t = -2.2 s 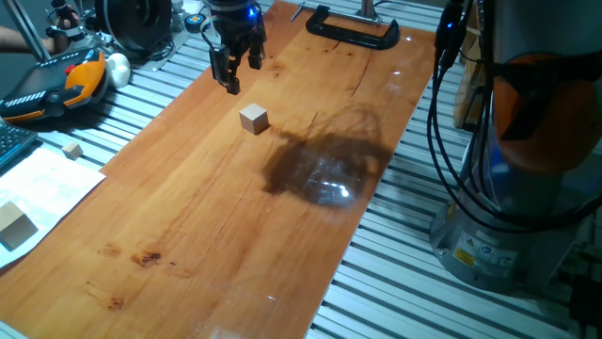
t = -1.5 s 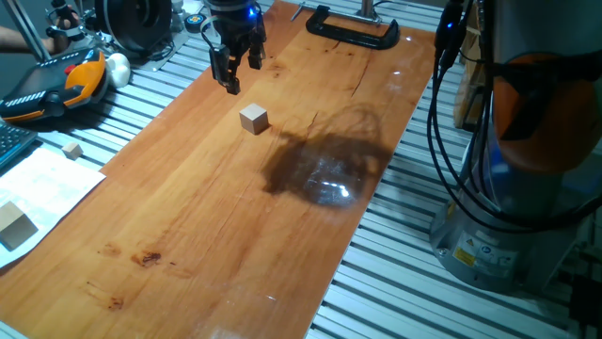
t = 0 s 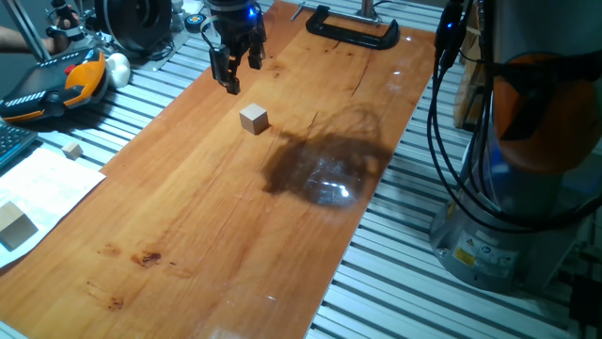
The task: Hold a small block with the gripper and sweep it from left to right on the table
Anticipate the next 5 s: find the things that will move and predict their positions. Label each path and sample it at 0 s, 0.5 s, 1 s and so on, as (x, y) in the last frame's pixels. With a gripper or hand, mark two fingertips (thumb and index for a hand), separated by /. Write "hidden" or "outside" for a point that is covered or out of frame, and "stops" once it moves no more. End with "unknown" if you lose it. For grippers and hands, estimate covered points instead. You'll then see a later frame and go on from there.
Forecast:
gripper: (234, 91)/(257, 67) (234, 91)/(257, 67) (234, 91)/(257, 67) (241, 91)/(252, 74) (247, 86)/(249, 81) stops

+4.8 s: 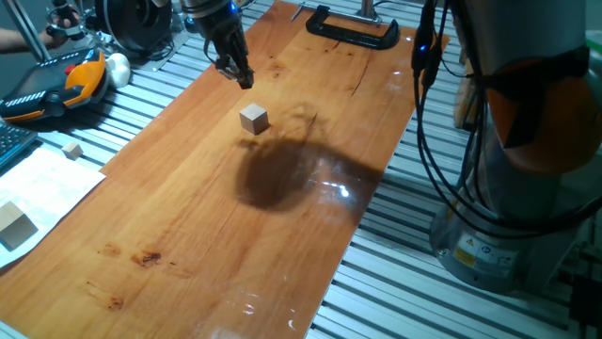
human hand: (66, 22)/(76, 15) (49, 11)/(62, 6) (38, 9)/(51, 4) (33, 8)/(45, 3) (32, 8)/(44, 3) (31, 8)/(43, 3) (33, 11)/(45, 5) (33, 11)/(45, 5) (29, 5)/(41, 1) (31, 8)/(43, 3) (32, 10)/(45, 4)
gripper: (248, 83)/(248, 83) (248, 84)/(248, 84) (248, 84)/(248, 84) (245, 87)/(250, 80) (240, 90)/(254, 71) (234, 87)/(248, 68) (231, 92)/(246, 73) (233, 93)/(247, 75) (231, 93)/(249, 74) (232, 97)/(249, 78) (232, 101)/(250, 82)

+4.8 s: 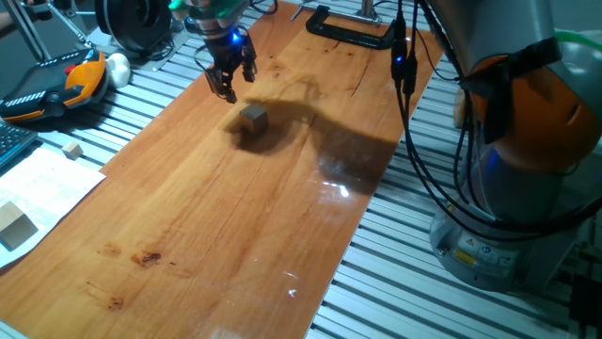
gripper: (232, 99)/(250, 80) (234, 103)/(252, 84) (235, 109)/(253, 91) (237, 113)/(255, 95) (240, 119)/(257, 102) (242, 119)/(257, 104) stops

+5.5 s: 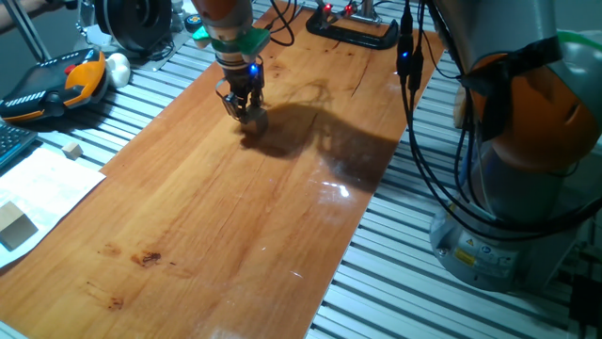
small wooden cube: (254, 121) (252, 121) (248, 123) (245, 125) (243, 127) (241, 128) (238, 131) (235, 135) (232, 139) (229, 144) (225, 147)
gripper: (245, 120)/(255, 107) (243, 121)/(254, 108) (238, 122)/(249, 109) (235, 124)/(246, 111) (233, 125)/(244, 112) (231, 127)/(242, 114) (227, 131)/(239, 118) (225, 135)/(236, 122) (222, 137)/(234, 124) (218, 142)/(231, 129) (213, 145)/(226, 131)

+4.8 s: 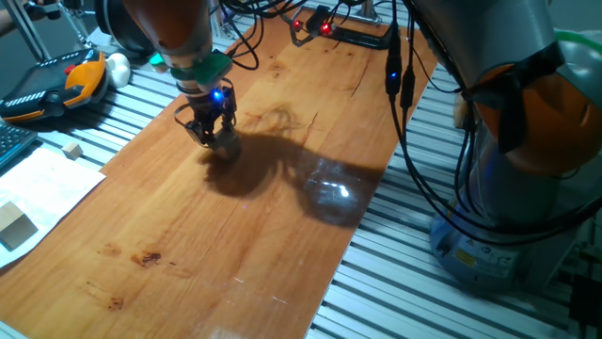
small wooden cube: (226, 146) (224, 149) (223, 154) (222, 158) (219, 164) (218, 169) (216, 175) (214, 181) (212, 187) stops
human hand: (34, 7)/(45, 2) (34, 7)/(45, 2) (33, 8)/(44, 3) (33, 9)/(44, 3) (32, 10)/(44, 4) (32, 11)/(43, 5) (31, 13)/(42, 7) (29, 14)/(41, 8) (28, 16)/(40, 10) (25, 17)/(37, 10) (21, 16)/(33, 10)
gripper: (215, 144)/(228, 130) (212, 148)/(226, 134) (211, 152)/(225, 138) (210, 157)/(224, 143) (208, 162)/(223, 149) (205, 168)/(221, 154) (203, 174)/(219, 160) (201, 178)/(218, 164) (198, 186)/(216, 171) (194, 188)/(216, 170) (190, 185)/(216, 165)

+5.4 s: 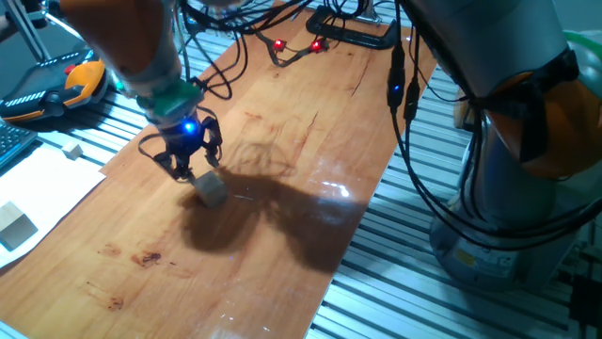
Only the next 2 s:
human hand: (18, 16)/(29, 9) (10, 15)/(21, 8) (5, 14)/(16, 6) stops
gripper: (195, 176)/(212, 163) (209, 161)/(211, 159) (216, 153)/(216, 153) stops

